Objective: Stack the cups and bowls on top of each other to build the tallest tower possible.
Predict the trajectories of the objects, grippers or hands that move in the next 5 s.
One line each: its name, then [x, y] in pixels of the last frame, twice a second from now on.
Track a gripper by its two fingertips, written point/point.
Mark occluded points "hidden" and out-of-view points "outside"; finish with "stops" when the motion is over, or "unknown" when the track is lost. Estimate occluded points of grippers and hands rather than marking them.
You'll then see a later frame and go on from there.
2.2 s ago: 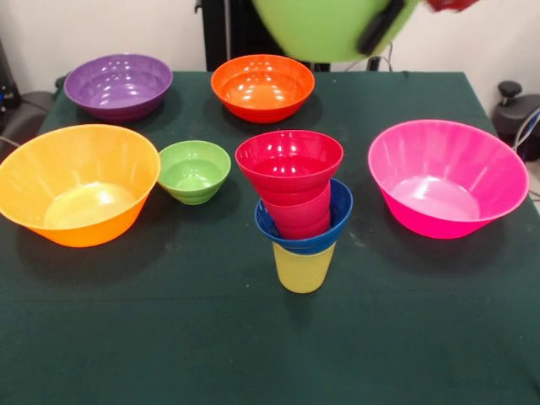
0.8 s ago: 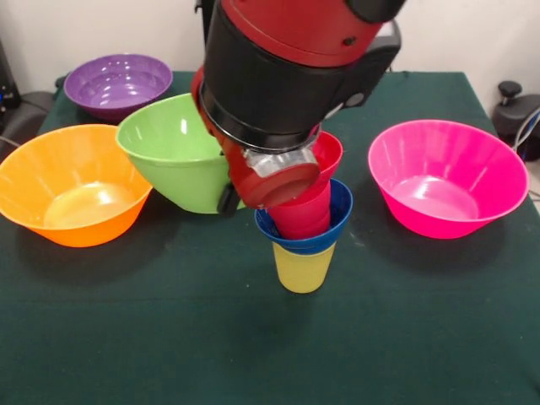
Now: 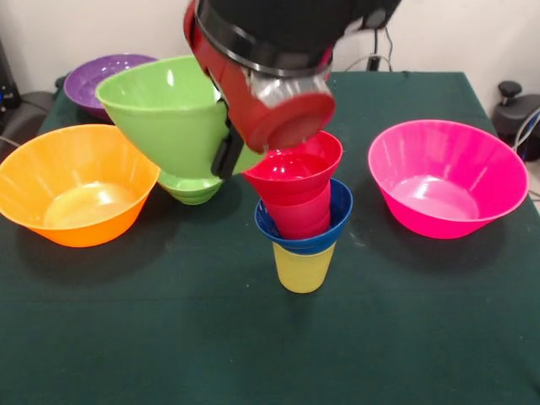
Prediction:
large green bowl: [184, 116] [169, 85] [186, 93] [229, 111] [256, 117] [258, 115] [265, 109] [290, 100] [305, 95] [287, 90] [266, 92]
gripper: [213, 170]/[213, 170] [201, 131]/[201, 131] [218, 141]/[218, 141] [269, 164]/[269, 164] [301, 172]/[301, 172] [303, 170]/[303, 170] [301, 164]/[301, 164] [327, 153]/[327, 153] [344, 151]/[344, 151] [324, 141]/[324, 141] [292, 144]/[292, 144]

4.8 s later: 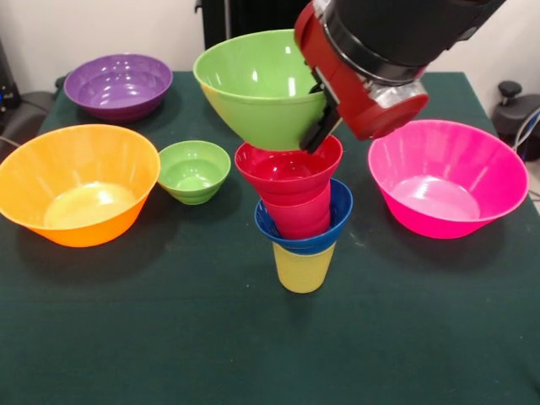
large green bowl: [268, 90] [262, 94] [262, 95] [261, 105] [261, 113] [264, 114] [270, 116] [289, 121] [295, 123] [291, 123] [281, 123]
gripper: [301, 142]/[301, 142] [293, 147]/[293, 147] [293, 148]/[293, 148] [294, 154]/[294, 154] [292, 164]/[292, 164] [293, 164]/[293, 164] [300, 168]/[300, 168] [322, 172]/[322, 172] [335, 175]/[335, 175] [326, 170]/[326, 170] [311, 172]/[311, 172]

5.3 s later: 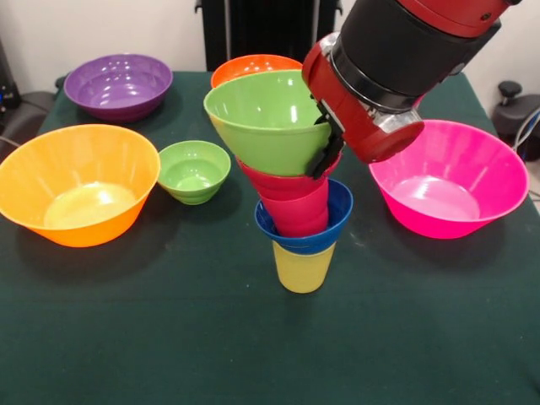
large green bowl: [274, 122] [267, 121] [264, 122] [246, 122] [234, 139] [237, 158] [243, 181] [236, 211] [216, 263] [205, 300] [189, 315]
small red bowl: [288, 163] [282, 162] [279, 162] [264, 164] [256, 176] [257, 190] [259, 201] [260, 204] [245, 197] [210, 197] [187, 211]
pink cup: [295, 205] [293, 205] [293, 205] [288, 205] [287, 206] [287, 209] [287, 210] hidden [283, 188] [269, 154] [277, 136]
small blue bowl: [304, 215] [304, 215] [304, 215] [304, 215] [304, 215] [303, 214] [302, 214] [301, 213] hidden hidden [273, 177]
yellow cup: [303, 262] [303, 262] [303, 262] [303, 262] [303, 262] [303, 262] [303, 262] [303, 261] [301, 250] [303, 223] [311, 204]
gripper: [306, 169]/[306, 169] [298, 169]/[298, 169] [301, 172]/[299, 169] [311, 188]/[288, 154] [315, 191]/[292, 157] [328, 198]/[302, 163] [336, 200]/[309, 165] [325, 221]/[299, 188] [293, 275]/[269, 243] [277, 277]/[255, 247] [264, 299]/[245, 272]

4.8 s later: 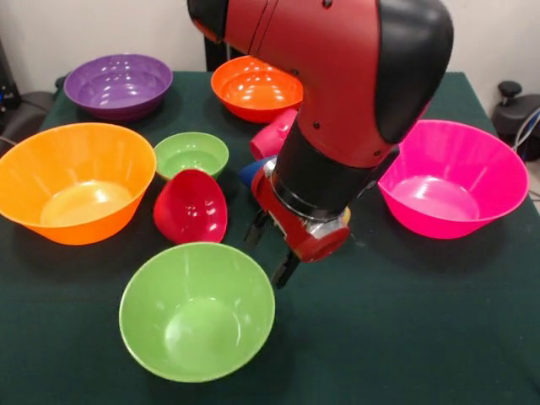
large green bowl: [197, 311] [178, 321] [162, 328] [118, 355] [91, 371] stops
small red bowl: [191, 208] [182, 215] [175, 220] stops
gripper: [273, 279]/[253, 250] [253, 323]/[234, 297] [239, 354]/[218, 326] [241, 350]/[220, 323] [217, 288]/[200, 260] [212, 202]/[192, 174] [227, 126]/[201, 101] [223, 92]/[193, 70] [231, 83]/[198, 61] [250, 83]/[214, 62] [242, 70]/[206, 50]

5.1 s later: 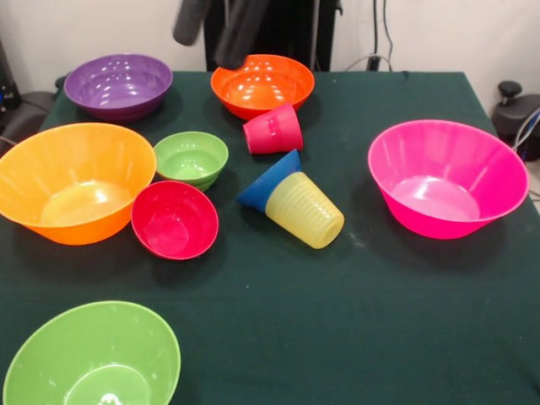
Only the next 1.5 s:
gripper: [224, 58]/[190, 39] outside outside outside

